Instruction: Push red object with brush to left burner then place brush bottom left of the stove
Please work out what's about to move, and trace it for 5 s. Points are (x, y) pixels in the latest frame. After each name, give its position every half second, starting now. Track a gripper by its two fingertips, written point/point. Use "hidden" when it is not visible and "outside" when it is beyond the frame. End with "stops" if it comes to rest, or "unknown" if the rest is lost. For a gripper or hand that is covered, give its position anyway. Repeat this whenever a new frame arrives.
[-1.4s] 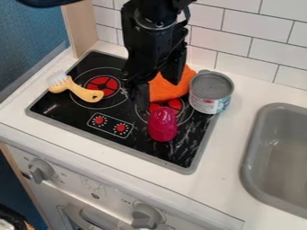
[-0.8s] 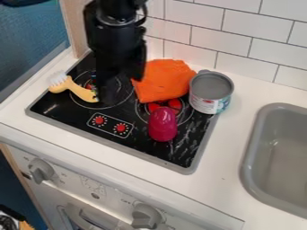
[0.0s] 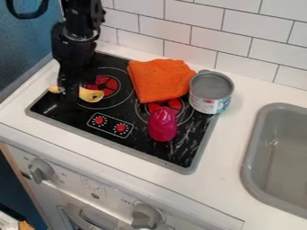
yellow brush with white bristles: (75, 87) (74, 89) (72, 91) (75, 77) (113, 92) (171, 129) (210, 156) (200, 147) (174, 127) (148, 106) (128, 94)
red dome-shaped plastic object: (162, 124) (162, 124) (162, 124) (162, 124) (162, 124) (162, 124) (162, 124) (150, 116) (130, 103) (111, 90) (95, 80)
orange cloth: (161, 80) (161, 80) (161, 80) (161, 80) (161, 80) (161, 80) (161, 80) (161, 79) (160, 77) (160, 75) (160, 73)
black robot gripper: (70, 102)/(89, 84) (70, 101)/(83, 87) (70, 100)/(76, 90) (74, 87)/(80, 77) (107, 105)/(117, 93) (167, 141)/(177, 127) (207, 167)/(217, 151) (196, 158)/(205, 143) (171, 136)/(179, 124) (146, 115)/(153, 104) (125, 103)/(132, 93)

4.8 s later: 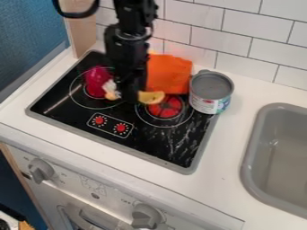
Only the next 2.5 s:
yellow brush with white bristles: (133, 94) (120, 94) (108, 94) (92, 95) (69, 101) (60, 104)
red dome-shaped plastic object: (99, 82) (90, 78) (81, 74) (74, 70) stops
black robot gripper: (130, 102)/(137, 92) (118, 104)/(124, 93) (105, 105)/(111, 94) (89, 106)/(96, 95) (66, 112)/(74, 100) (55, 119)/(69, 99)

